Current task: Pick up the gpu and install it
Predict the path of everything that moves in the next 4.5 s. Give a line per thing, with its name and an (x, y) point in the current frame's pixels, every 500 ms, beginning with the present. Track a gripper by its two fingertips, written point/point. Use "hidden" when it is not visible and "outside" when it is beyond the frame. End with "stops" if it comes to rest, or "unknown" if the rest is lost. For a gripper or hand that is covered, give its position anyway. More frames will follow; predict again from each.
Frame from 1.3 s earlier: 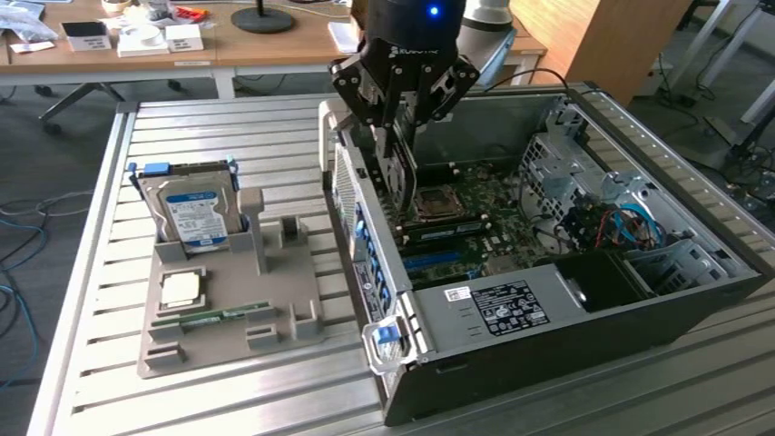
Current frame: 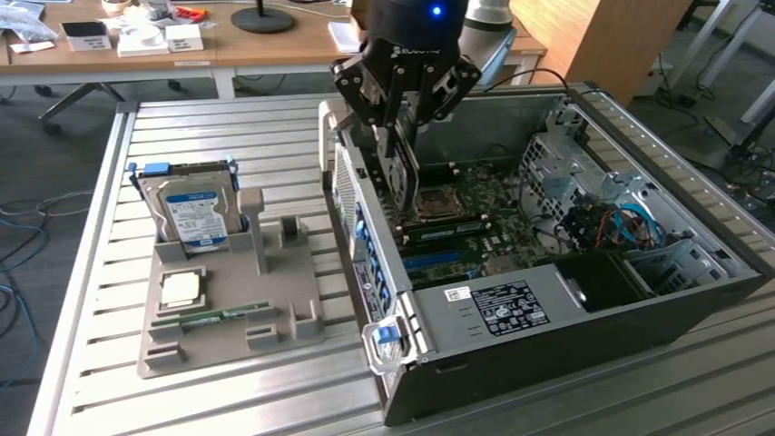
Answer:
graphics card: (401, 167) (404, 165) (408, 162) (415, 161) (421, 160) (427, 159) stops
gripper: (404, 150)/(388, 151) (408, 150)/(392, 151) (412, 149)/(397, 150) (419, 148)/(403, 150) (425, 148)/(410, 149) (431, 147)/(416, 148) (433, 147)/(418, 148) stops

